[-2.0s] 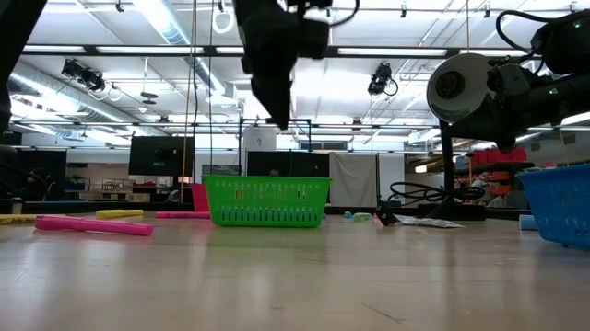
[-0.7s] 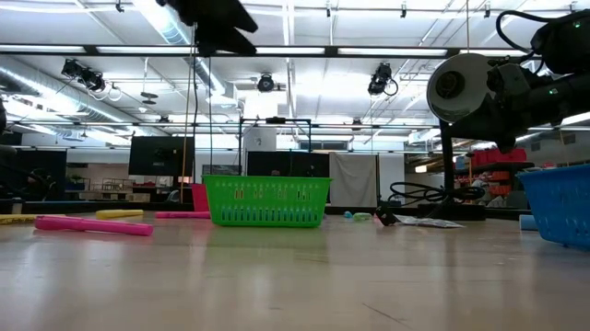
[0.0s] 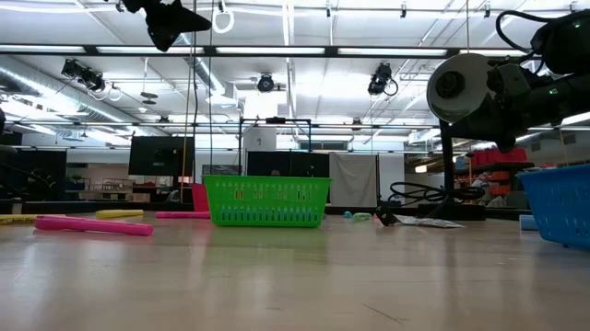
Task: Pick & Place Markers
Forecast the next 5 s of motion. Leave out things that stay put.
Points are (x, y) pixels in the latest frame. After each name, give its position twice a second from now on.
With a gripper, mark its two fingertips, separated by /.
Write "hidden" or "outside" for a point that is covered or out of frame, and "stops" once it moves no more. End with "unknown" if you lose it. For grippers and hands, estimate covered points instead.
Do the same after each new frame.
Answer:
pink marker: (93, 225) (93, 225) (93, 225) (93, 225) (93, 225) (93, 225) (93, 225) (93, 225) (75, 227) (70, 215) (83, 151)
robot's left gripper: (211, 25)/outside (194, 25)/outside (157, 74)/(135, 47) (128, 115)/(89, 96) (111, 168)/(66, 160) (129, 182)/(82, 178) (122, 213)/(70, 216) (120, 230)/(72, 236) (90, 234)/(85, 235) (80, 224)/(75, 224) (91, 156)/(86, 155)

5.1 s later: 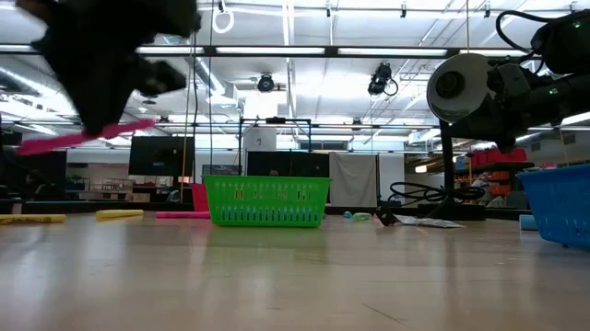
pink marker: (86, 136) (233, 36) (307, 5) (322, 3) (328, 2) (328, 2) hidden hidden hidden hidden hidden
robot's left gripper: (111, 131)/(107, 130) (265, 17)/(265, 14) outside outside outside outside outside outside outside stops
robot's right gripper: (445, 135)/(445, 135) (445, 133)/(445, 133) (445, 118)/(445, 118) (450, 110)/(450, 110) (465, 23)/(465, 23) outside outside outside outside outside outside

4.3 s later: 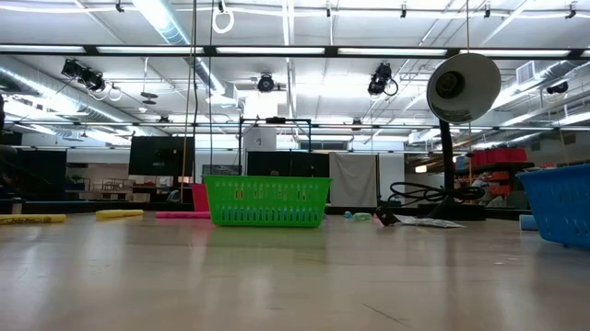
pink marker: hidden hidden hidden hidden hidden hidden hidden (563, 20) (583, 105) (584, 157) hidden

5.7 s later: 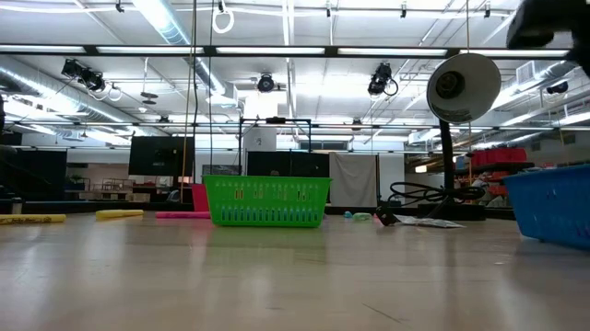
robot's left gripper: outside outside outside outside (193, 40)/(186, 11) (198, 76)/(193, 59) (202, 93)/(197, 78) (192, 144)/(186, 132) (182, 181)/(171, 173) (185, 199)/(175, 195) (185, 219)/(176, 218)

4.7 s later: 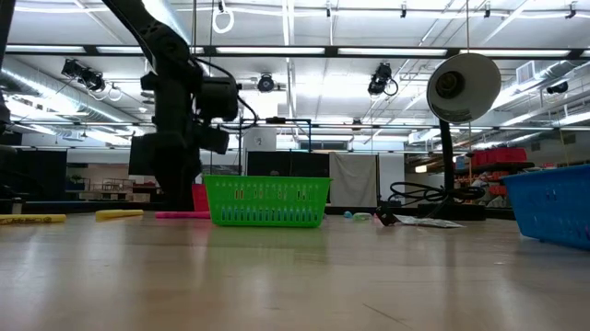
pink marker: (193, 215) (193, 215) (193, 215) (193, 215) (187, 182) (189, 127) (192, 76) (194, 40) hidden hidden hidden
robot's left gripper: (186, 210)/(176, 207) (186, 219)/(177, 219) (186, 219)/(184, 219) (183, 218)/(183, 217) (173, 183)/(173, 182) (174, 129)/(174, 128) (173, 64)/(173, 62) (195, 38)/(196, 37) outside outside outside

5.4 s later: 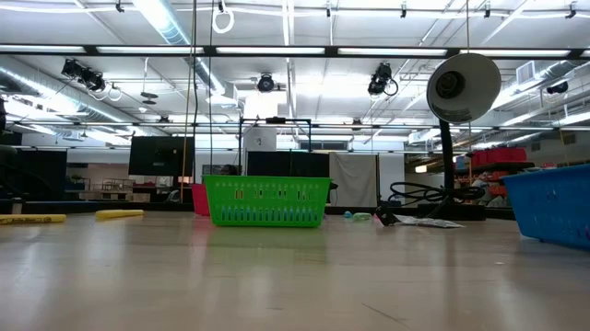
pink marker: hidden hidden hidden hidden hidden hidden hidden hidden hidden (576, 69) (583, 132)

